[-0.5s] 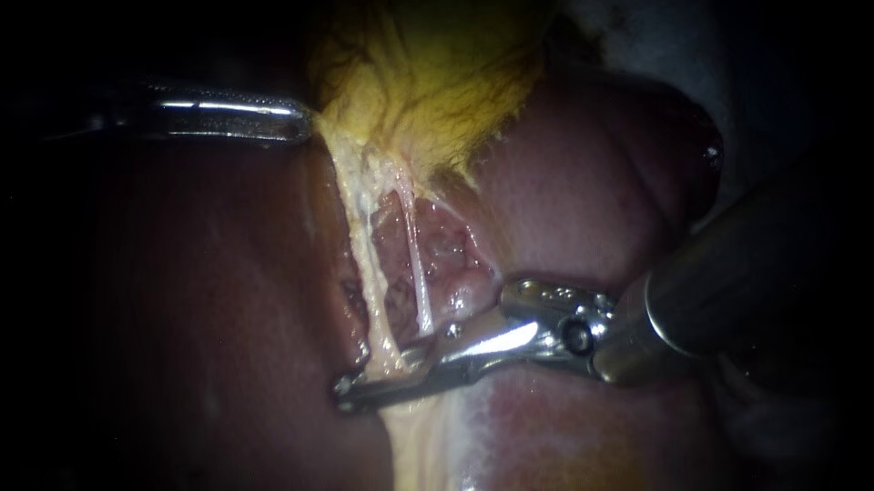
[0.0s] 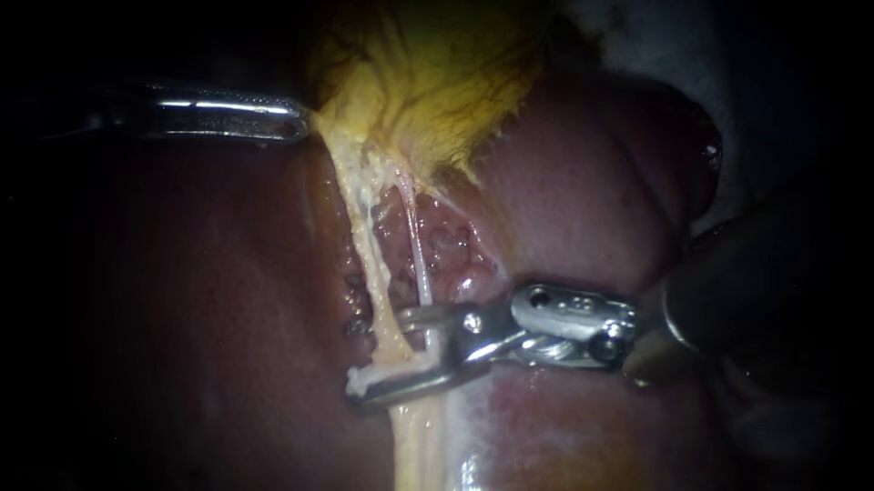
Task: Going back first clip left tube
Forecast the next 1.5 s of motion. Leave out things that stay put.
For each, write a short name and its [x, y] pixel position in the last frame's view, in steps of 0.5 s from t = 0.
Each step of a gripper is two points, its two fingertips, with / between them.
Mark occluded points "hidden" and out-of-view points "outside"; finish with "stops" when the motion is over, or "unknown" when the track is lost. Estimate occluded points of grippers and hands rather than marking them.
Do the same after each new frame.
left gripper: [311, 116]/[310, 130] [310, 116]/[309, 130] [324, 120]/[322, 133] [344, 125]/[341, 139]
right gripper: [347, 327]/[356, 402] [472, 271]/[482, 366] [524, 246]/[530, 343] [533, 245]/[539, 341]

